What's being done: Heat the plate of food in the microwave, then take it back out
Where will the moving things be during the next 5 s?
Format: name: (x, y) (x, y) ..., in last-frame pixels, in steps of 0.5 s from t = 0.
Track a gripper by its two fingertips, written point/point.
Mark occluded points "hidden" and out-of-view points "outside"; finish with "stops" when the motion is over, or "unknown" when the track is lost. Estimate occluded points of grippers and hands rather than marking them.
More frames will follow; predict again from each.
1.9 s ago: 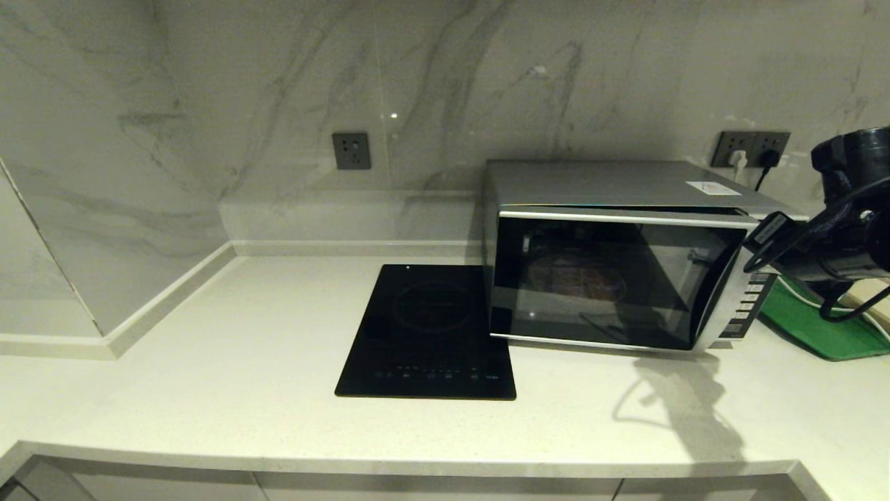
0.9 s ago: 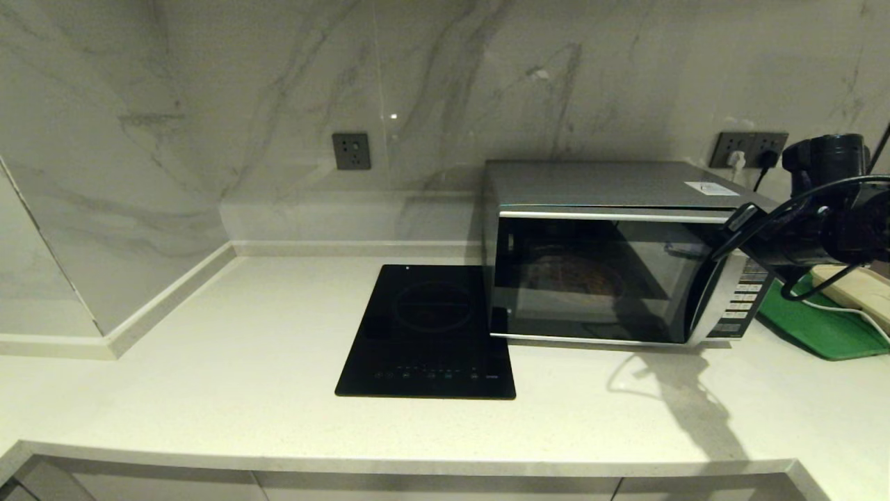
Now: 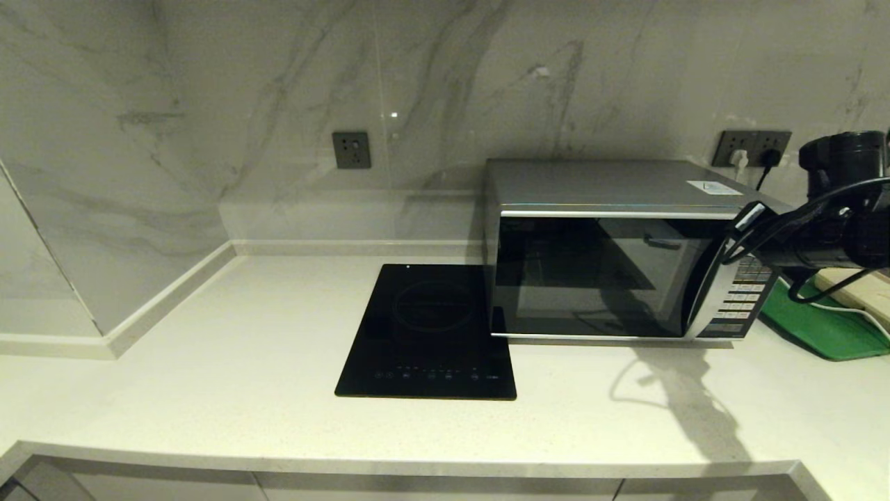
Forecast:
robot's right gripper: (720, 235)/(721, 236) (819, 261)/(820, 262) (817, 359)/(818, 360) (761, 375)/(762, 376) (751, 371)/(751, 372) (743, 357)/(743, 358) (744, 333)/(744, 334) (730, 326)/(731, 327) (718, 322)/(718, 323) (719, 313)/(719, 314) (710, 312)/(711, 313)

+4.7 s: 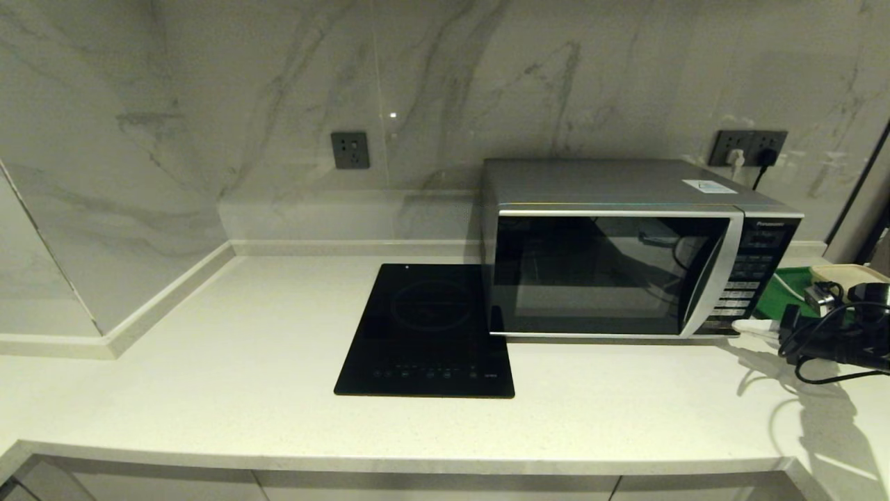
robot's right gripper: (716, 312)/(716, 313) (716, 319)/(716, 320) (773, 364)/(773, 365) (826, 322)/(826, 323) (866, 165)/(867, 166) outside outside outside outside outside outside

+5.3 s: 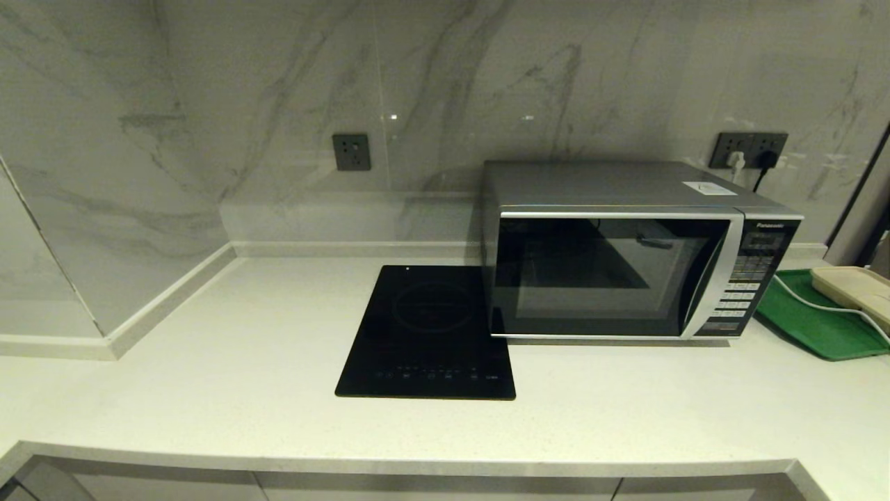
robot's right gripper: outside outside outside outside outside (772, 289)/(774, 289) (711, 278)/(718, 277) (684, 280)/(731, 274) (696, 272)/(756, 272) (688, 272)/(751, 273) (698, 266)/(761, 272)

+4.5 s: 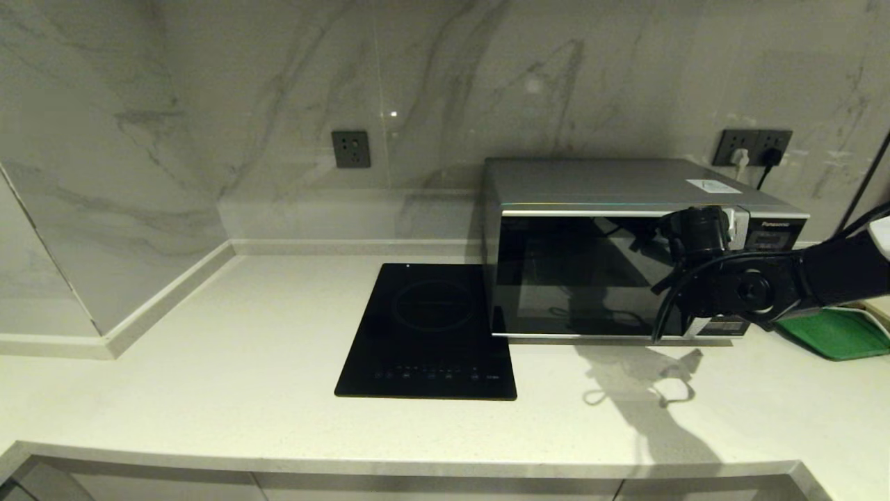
robot's right gripper: (688, 272)/(751, 273) (699, 266)/(762, 272) (709, 271)/(775, 283) (714, 281)/(785, 296) (662, 286)/(723, 295) (721, 233)/(726, 234) (738, 181)/(740, 182) (709, 192)/(710, 193) (712, 198)/(713, 199) (724, 197)/(726, 199) (716, 195)/(717, 196)

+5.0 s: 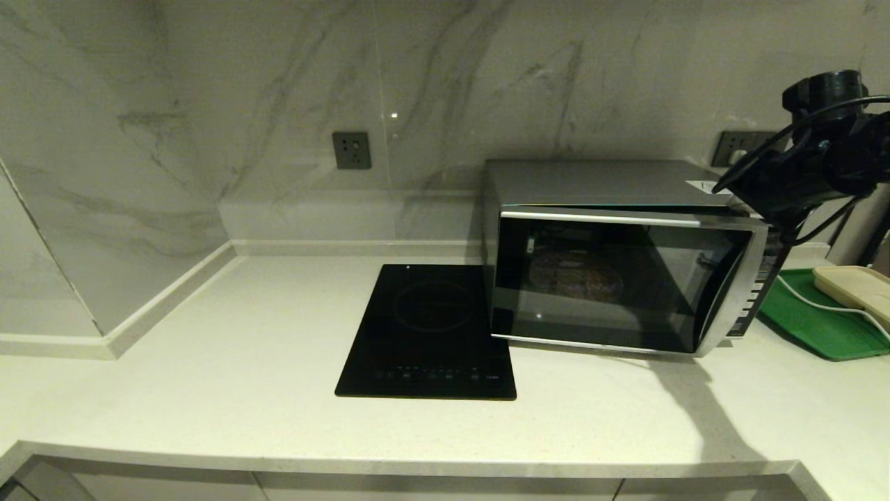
microwave door with silver handle: (620, 281) (624, 285) (631, 294) (638, 302) (641, 307) (641, 308) (641, 308) (641, 308) (640, 319) (623, 348) (582, 363)
robot's right gripper: (716, 195)/(717, 196) (713, 206)/(714, 207) (763, 195)/(765, 197) (843, 244)/(845, 246) (806, 300)/(807, 302) (762, 322)/(762, 324) (760, 322)/(760, 324) (752, 304)/(753, 306) (740, 306)/(740, 307) (778, 363)/(779, 364) (779, 358)/(779, 359)

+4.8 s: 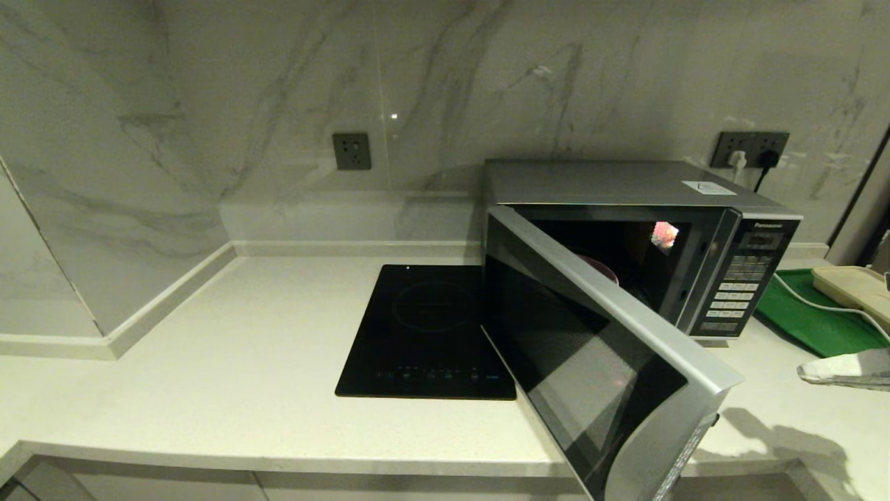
microwave door with silver handle: (602, 362) (552, 366) (502, 370) (495, 372) (515, 373) (526, 373) stops
robot's right gripper: (785, 359)/(786, 360) (759, 342)/(760, 343) (735, 317)/(736, 317) (725, 320)/(726, 320) (704, 311)/(706, 312) (688, 312)/(690, 313) (612, 274)/(638, 297) (592, 278)/(628, 311) (587, 273)/(623, 310) stops

